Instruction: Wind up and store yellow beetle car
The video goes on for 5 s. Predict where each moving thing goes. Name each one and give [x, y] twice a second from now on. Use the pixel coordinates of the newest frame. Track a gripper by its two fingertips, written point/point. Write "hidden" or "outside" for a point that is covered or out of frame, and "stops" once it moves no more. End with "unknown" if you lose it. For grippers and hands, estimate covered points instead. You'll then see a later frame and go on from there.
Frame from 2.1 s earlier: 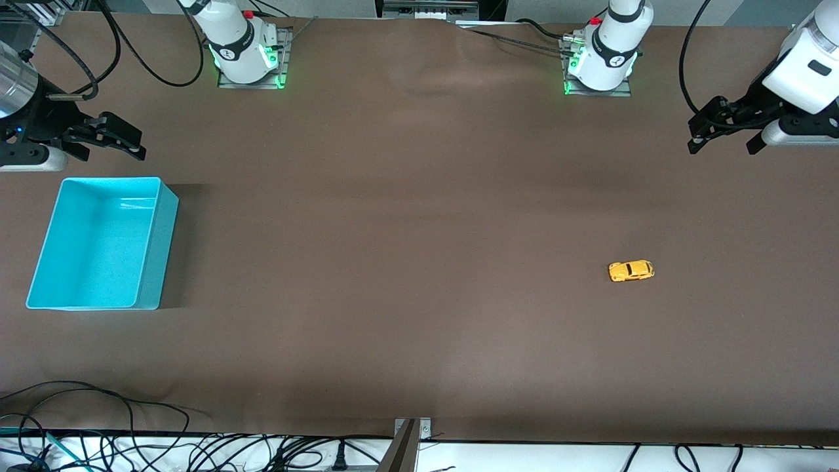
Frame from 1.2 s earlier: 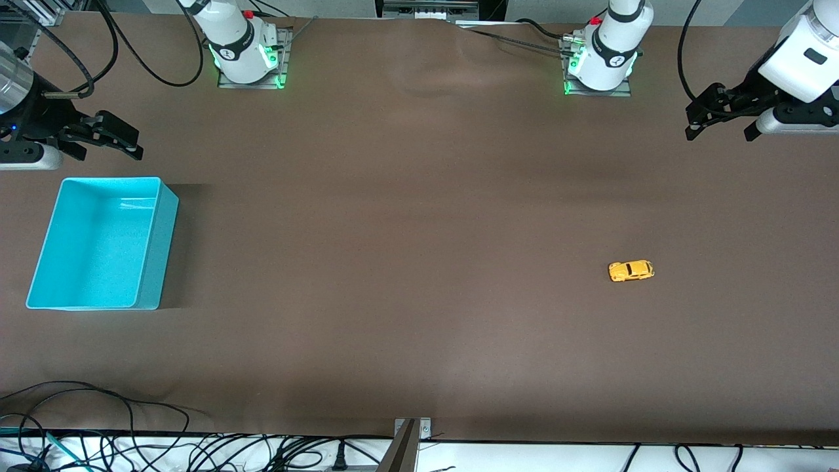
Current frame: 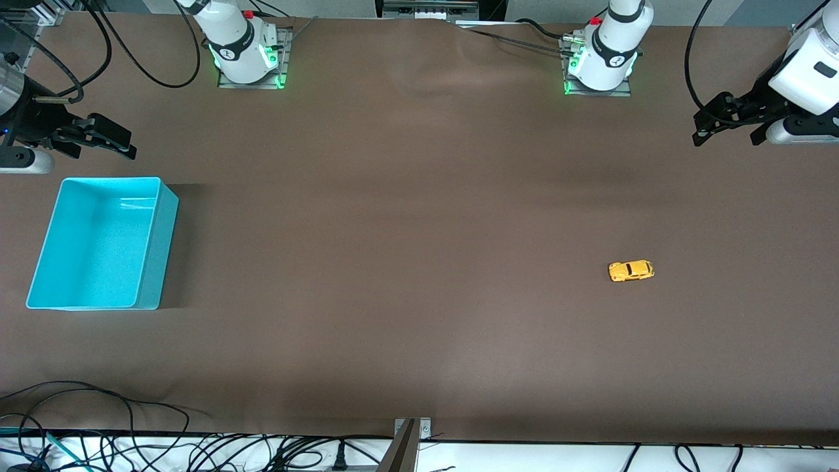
robot's left gripper: [697, 140]/[752, 139] [698, 140]/[753, 139] [698, 140]/[753, 139] [694, 158]/[749, 162] [682, 191]/[731, 212] [668, 233]/[697, 270] [642, 247]/[655, 284] [629, 248]/[638, 283] [627, 252]/[632, 275] [627, 256]/[629, 272] [624, 257]/[625, 273]
robot's right gripper: [80, 154]/[131, 154] [81, 154]/[132, 154] [77, 156]/[128, 157] [76, 156]/[126, 158] [76, 157]/[126, 158] [76, 158]/[126, 159] [77, 160]/[127, 162] [78, 161]/[128, 163] [78, 162]/[128, 163] [76, 162]/[126, 164] [82, 172]/[130, 174]

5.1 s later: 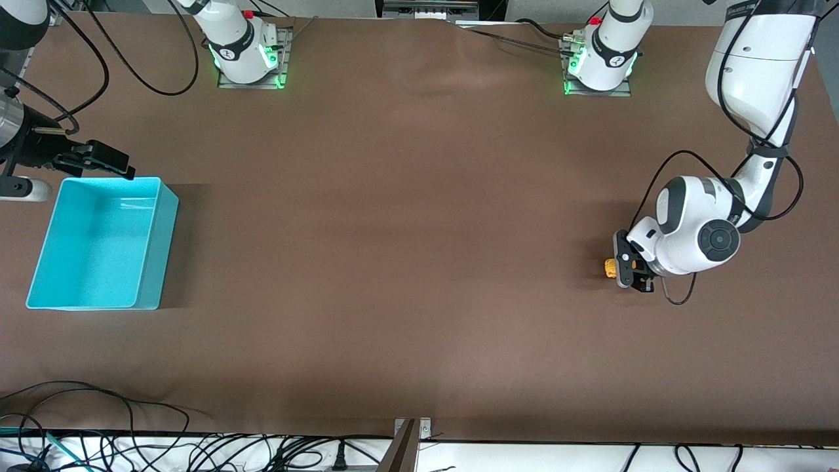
yellow beetle toy car: [627, 267] [649, 267] [673, 265] [685, 263] [694, 262] [703, 262] [705, 262] [697, 262] [606, 263] [412, 266] [208, 275]
robot's left gripper: [626, 257]/[627, 273] [647, 256]/[650, 272] [676, 253]/[679, 269] [687, 252]/[688, 268] [693, 252]/[694, 268] [706, 252]/[707, 268] [709, 252]/[710, 268] [707, 249]/[709, 270] [709, 253]/[710, 288] [722, 243]/[726, 280] [732, 234]/[743, 274]

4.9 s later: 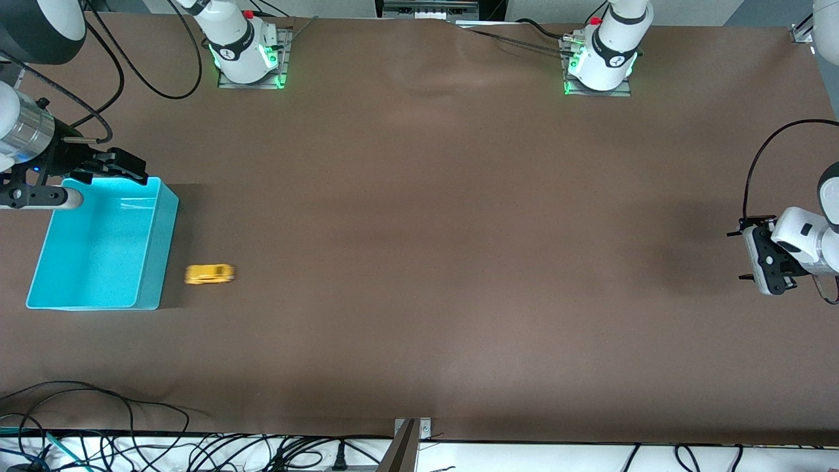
robot's left gripper: [733, 234]/[744, 274] [734, 233]/[759, 272] [713, 211]/[764, 238] [697, 165]/[755, 176] [713, 152]/[771, 160] stops
robot's right gripper: [92, 179]/[143, 180] [104, 185]/[154, 180] [124, 217]/[165, 192] [121, 246]/[156, 215] [135, 260]/[164, 228] [145, 276]/[171, 243] [156, 283]/[179, 250] [170, 285]/[191, 253] [181, 293]/[201, 262] [187, 295]/[205, 264] [195, 288]/[206, 270]

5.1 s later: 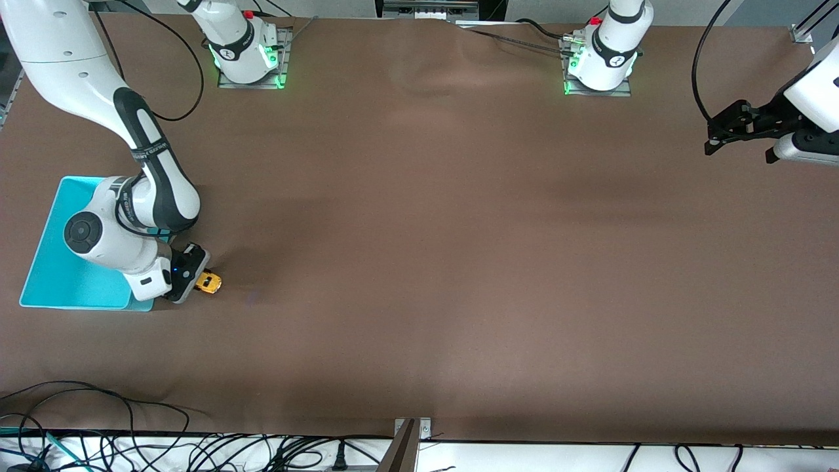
yellow beetle toy car: [199, 281] [196, 284] [180, 280] [148, 266] [105, 257] [104, 255] [105, 253] [110, 249] [115, 248] stops
robot's right gripper: [196, 287]/[205, 272] [192, 292]/[201, 276] [175, 287]/[183, 270] [144, 273]/[151, 255] [98, 263]/[103, 245] [99, 264]/[103, 246] [102, 263]/[105, 246] [109, 257]/[112, 240] [113, 256]/[116, 239] stops

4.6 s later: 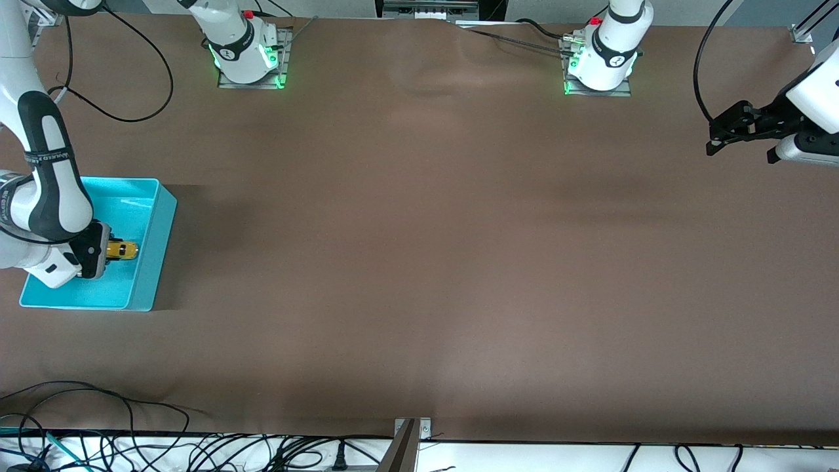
robot's left gripper: [711, 150]/[769, 157] [711, 150]/[769, 157] [711, 150]/[769, 157] [711, 150]/[769, 157] [711, 150]/[769, 157] [713, 150]/[771, 157] [713, 150]/[771, 157] [713, 150]/[771, 157] [708, 148]/[766, 155] [716, 126]/[776, 133] [703, 122]/[763, 131]
robot's right gripper: [115, 257]/[118, 241] [116, 258]/[118, 239] [109, 265]/[114, 232] [83, 260]/[89, 224] [66, 255]/[80, 217] [67, 236]/[96, 202] [87, 218]/[128, 196] [112, 201]/[159, 198] [122, 175]/[173, 177] [118, 151]/[169, 154] [107, 152]/[158, 151]

